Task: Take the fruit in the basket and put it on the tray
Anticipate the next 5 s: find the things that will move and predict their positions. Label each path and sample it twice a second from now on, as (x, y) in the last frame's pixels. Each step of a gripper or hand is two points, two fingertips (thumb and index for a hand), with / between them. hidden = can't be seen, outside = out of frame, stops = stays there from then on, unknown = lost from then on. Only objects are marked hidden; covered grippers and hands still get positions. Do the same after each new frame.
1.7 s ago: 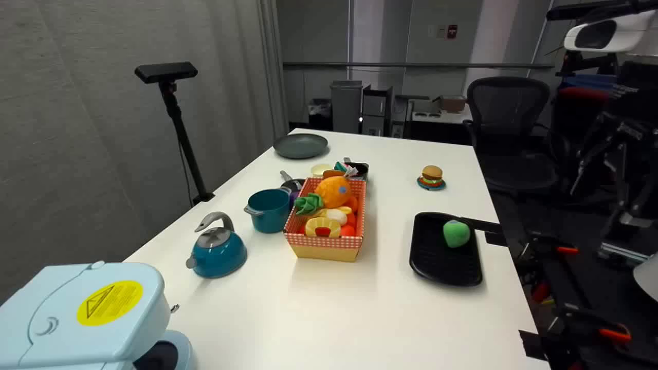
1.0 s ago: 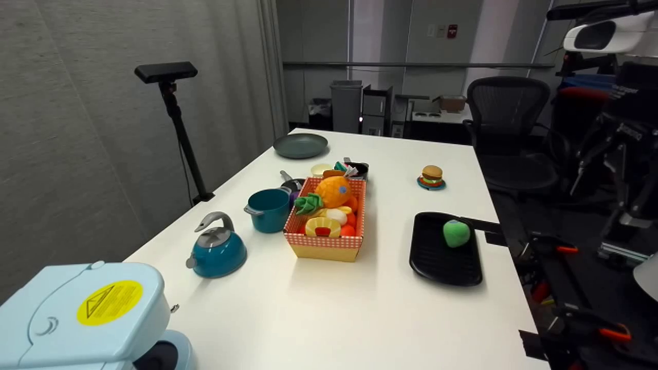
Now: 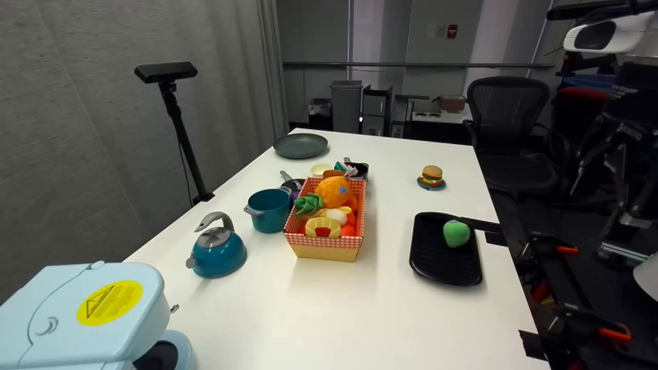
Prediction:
human hand: outside outside outside outside outside outside outside (648, 90)/(630, 98) (639, 89)/(622, 96) (629, 90)/(612, 98) (622, 91)/(605, 100)
gripper: (580, 195)/(611, 235) (580, 195)/(610, 236) (572, 199)/(599, 240) (539, 211)/(557, 252) (503, 220)/(514, 260) (465, 212)/(465, 246) (435, 207)/(427, 237) (405, 204)/(391, 231) (385, 201)/(366, 225) (367, 190)/(345, 209) (353, 184)/(330, 201)

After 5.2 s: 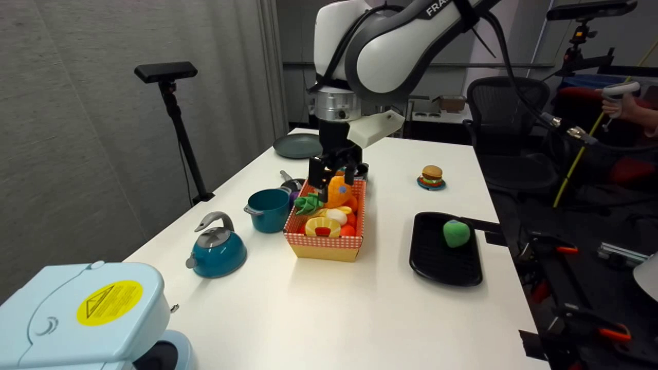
red plush apple: (311, 229) (311, 229) (311, 229) (311, 231) (310, 234) (303, 240) (302, 241) (302, 242) (300, 242) (303, 228) (316, 217)
red checkered basket: (327, 221) (327, 221) (327, 221) (326, 223) (325, 227) (320, 233) stops
plush pineapple: (328, 194) (328, 194) (328, 194) (327, 197) (326, 201) (323, 207) stops
yellow pineapple ring: (323, 228) (323, 228) (323, 228) (323, 230) (322, 236) (314, 245) stops
human hand: (619, 91)/(602, 101) (614, 98)/(598, 107) (609, 104)/(593, 113) (601, 114)/(586, 123) (593, 124)/(578, 133) (588, 129)/(575, 138) (592, 130)/(577, 139) (599, 129)/(584, 138) (639, 99)/(622, 106) outside outside
gripper: (348, 184)/(325, 200) (342, 181)/(318, 197) (340, 186)/(316, 201) (339, 197)/(317, 214) (341, 212)/(319, 231) (333, 220)/(311, 240) (325, 230)/(313, 242) (318, 235)/(317, 237) (314, 236)/(313, 237) (316, 223)/(315, 224) (332, 201)/(331, 203)

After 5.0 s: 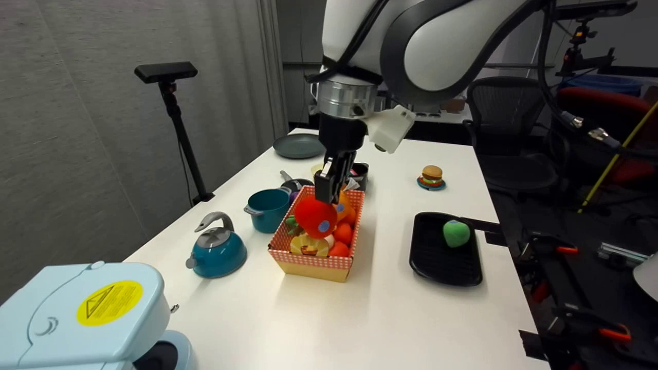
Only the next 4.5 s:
red plush apple: (316, 217) (347, 215) (400, 242) (416, 238) (432, 235) (448, 229) (464, 216) (441, 248) (443, 257) (444, 258)
gripper: (332, 201)/(331, 203) (363, 196)/(363, 197) (413, 219)/(413, 221) (436, 236)/(436, 238) (444, 227)/(444, 228) (460, 213)/(460, 214) (478, 201)/(479, 202) (476, 188)/(477, 194) (476, 179)/(479, 194) (478, 177)/(481, 195)

